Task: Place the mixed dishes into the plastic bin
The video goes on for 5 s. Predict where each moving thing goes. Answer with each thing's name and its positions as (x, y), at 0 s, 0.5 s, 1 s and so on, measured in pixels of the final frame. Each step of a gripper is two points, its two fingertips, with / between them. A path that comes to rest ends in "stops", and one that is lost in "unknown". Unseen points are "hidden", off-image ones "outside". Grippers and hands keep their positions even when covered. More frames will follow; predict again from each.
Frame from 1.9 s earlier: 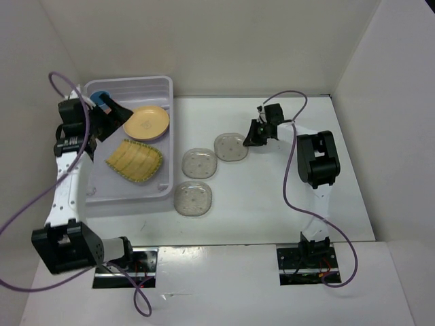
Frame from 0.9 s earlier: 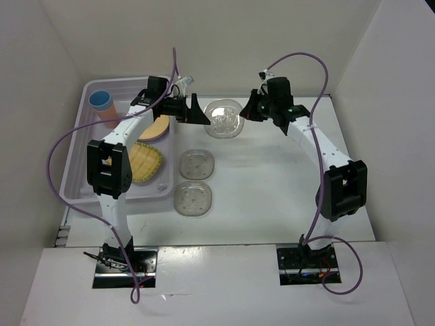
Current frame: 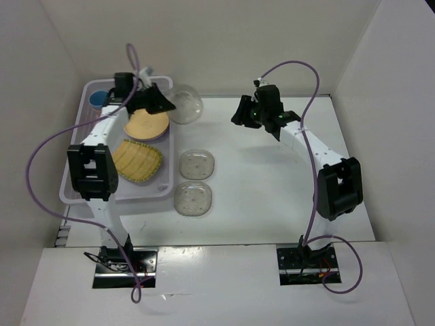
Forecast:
clear glass plate: (184, 105) (148, 98) (138, 114) (144, 122) stops
clear glass plate: (197, 164) (197, 164) (197, 164) (197, 164) (195, 165) (197, 165) (210, 139) (206, 132) (201, 130) (155, 108) (142, 110)
robot's left gripper: (174, 108)/(175, 108) (139, 105)/(140, 104) (133, 121)/(133, 120) (136, 132)/(142, 122) (127, 132)/(140, 117) (130, 114)/(145, 105) (177, 122)/(186, 121) (186, 131)/(196, 130) (196, 131)/(197, 131) (141, 108)/(142, 107) (140, 116)/(141, 114)
robot's right gripper: (231, 120)/(241, 122) (211, 150)/(222, 151) (207, 154)/(217, 155) (205, 161)/(215, 161) (204, 162)/(210, 162) (213, 160)/(213, 160) (231, 133)/(231, 133) (225, 125)/(225, 125) (217, 124)/(218, 124) (218, 143)/(227, 143) (206, 172)/(215, 171)

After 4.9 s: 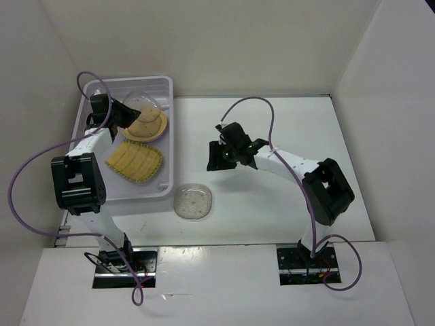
clear glass plate: (141, 107) (144, 120) (144, 125) stops
clear glass plate: (193, 201) (193, 201) (193, 201) (193, 201) (195, 194) (201, 173) (206, 152) (204, 142) (199, 136) (154, 109) (143, 117)
robot's left gripper: (139, 114)/(140, 112) (140, 126)/(141, 125) (144, 137)/(149, 120) (137, 127)/(143, 108) (129, 115)/(140, 98) (146, 118)/(161, 113) (181, 131)/(190, 133) (191, 143)/(195, 145) (193, 142)/(193, 142) (145, 110)/(145, 110) (143, 120)/(143, 120)
robot's right gripper: (208, 169)/(217, 168) (205, 178)/(214, 177) (205, 181)/(212, 180) (207, 192)/(214, 190) (207, 195)/(207, 195) (232, 170)/(232, 170) (229, 136)/(229, 136) (222, 136)/(222, 136) (214, 133)/(226, 132) (229, 135)/(248, 138) (239, 141)/(259, 147)

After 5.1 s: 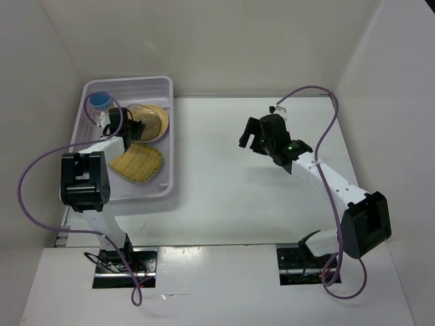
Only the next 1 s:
robot's left gripper: (144, 125)/(144, 125) (146, 140)/(149, 122) (137, 117)/(148, 101)
robot's right gripper: (241, 139)/(262, 146) (244, 136)/(265, 142) (250, 127)/(271, 134)

